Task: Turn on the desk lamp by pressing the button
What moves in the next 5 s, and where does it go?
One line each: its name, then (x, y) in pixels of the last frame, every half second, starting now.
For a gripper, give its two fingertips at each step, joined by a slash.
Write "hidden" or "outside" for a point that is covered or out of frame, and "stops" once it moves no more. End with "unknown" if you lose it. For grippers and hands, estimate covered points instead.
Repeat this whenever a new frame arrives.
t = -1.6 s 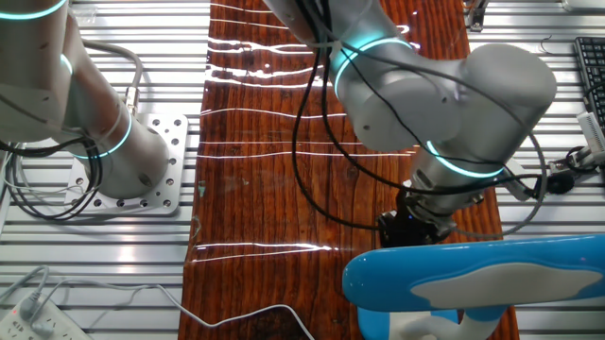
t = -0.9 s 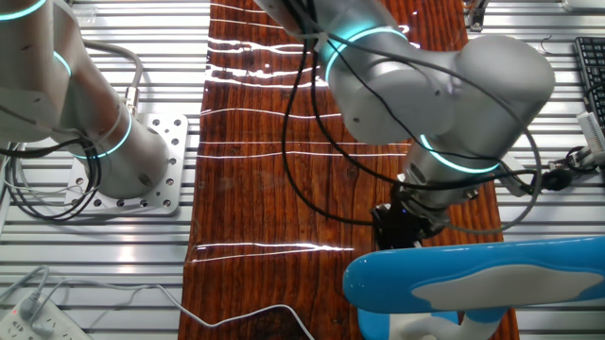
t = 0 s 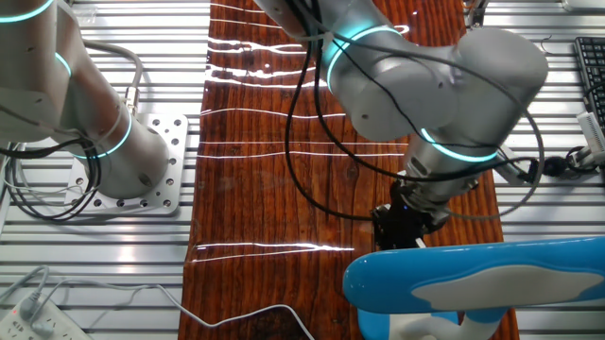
black robot gripper: (392, 267)/(399, 269) (392, 268)/(399, 270) (391, 269)/(398, 270) (390, 269)/(397, 271) (389, 269)/(396, 271) (397, 271)/(404, 272) (400, 271)/(407, 273) stops

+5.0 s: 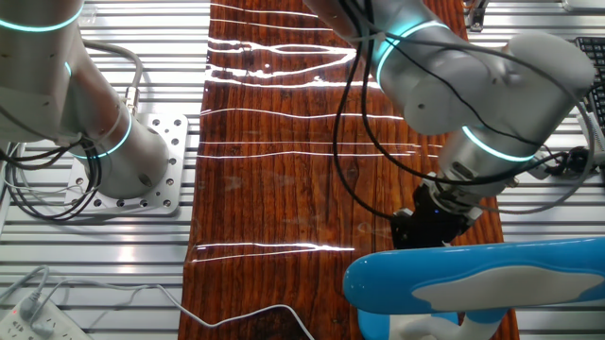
black robot gripper: (404, 272)/(410, 274) (402, 272)/(409, 274) (400, 272)/(406, 274) (398, 272)/(405, 274) (394, 272)/(401, 273) (390, 271)/(397, 273) (395, 269)/(402, 270) (413, 263)/(421, 264) (431, 257)/(440, 258) (449, 252)/(460, 251) (467, 246)/(479, 245)

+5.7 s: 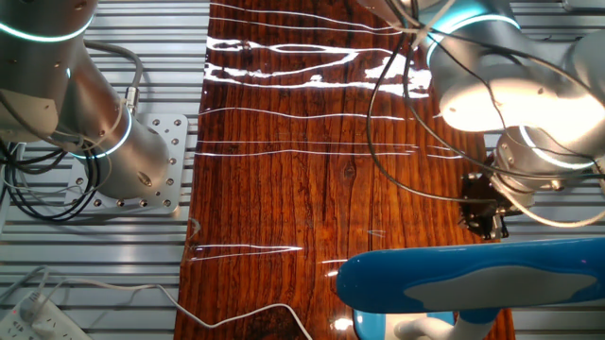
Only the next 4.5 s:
blue and white desk lamp: (467, 287) (467, 287) (467, 287) (467, 287) (468, 292) (466, 309) (465, 310) (465, 306) (465, 301) (465, 296)
black robot gripper: (493, 238)/(506, 236) (498, 231)/(513, 230) (503, 223)/(520, 223) (491, 238)/(506, 238) (453, 265)/(464, 265) (443, 285)/(453, 285) (444, 283)/(454, 283) (445, 276)/(457, 275) (447, 269)/(460, 267) (448, 263)/(462, 259)

